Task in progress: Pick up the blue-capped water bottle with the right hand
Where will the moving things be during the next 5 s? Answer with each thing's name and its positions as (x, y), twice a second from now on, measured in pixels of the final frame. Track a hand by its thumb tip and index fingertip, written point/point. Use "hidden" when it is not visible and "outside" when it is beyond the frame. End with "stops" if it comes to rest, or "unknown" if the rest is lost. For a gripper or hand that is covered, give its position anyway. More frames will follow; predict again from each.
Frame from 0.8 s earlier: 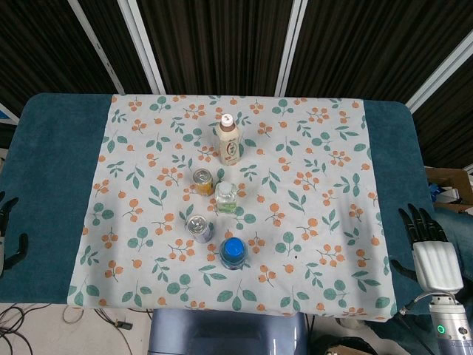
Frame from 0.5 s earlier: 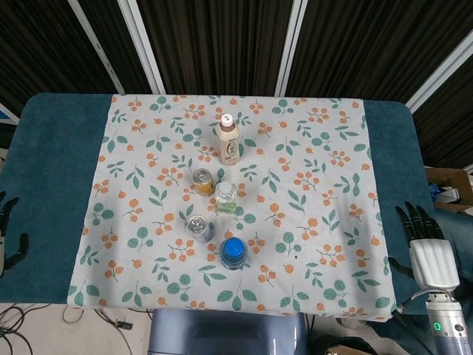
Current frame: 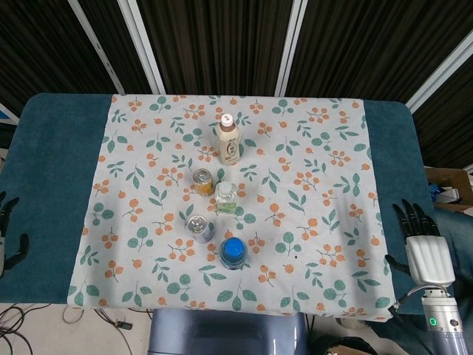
blue-capped water bottle: (234, 254) (234, 254) (234, 254) (234, 254) (234, 254) (234, 254) (234, 254) (233, 253) (240, 248) (282, 219) (320, 193)
left robot hand: (24, 235)/(18, 198) (26, 234)/(19, 198) (26, 234)/(20, 199) (26, 235)/(20, 199) (27, 234)/(21, 198) (27, 234)/(21, 198) (27, 234)/(21, 199) (28, 235)/(23, 200) (28, 236)/(25, 203) stops
right robot hand: (386, 256)/(393, 205) (378, 271)/(389, 217) (325, 274)/(325, 217) (285, 279)/(278, 221) (267, 274)/(260, 221) (251, 272)/(243, 227) (240, 272)/(231, 232) (235, 270)/(228, 234) (241, 263)/(236, 229) (280, 235)/(277, 202) (314, 210)/(313, 175)

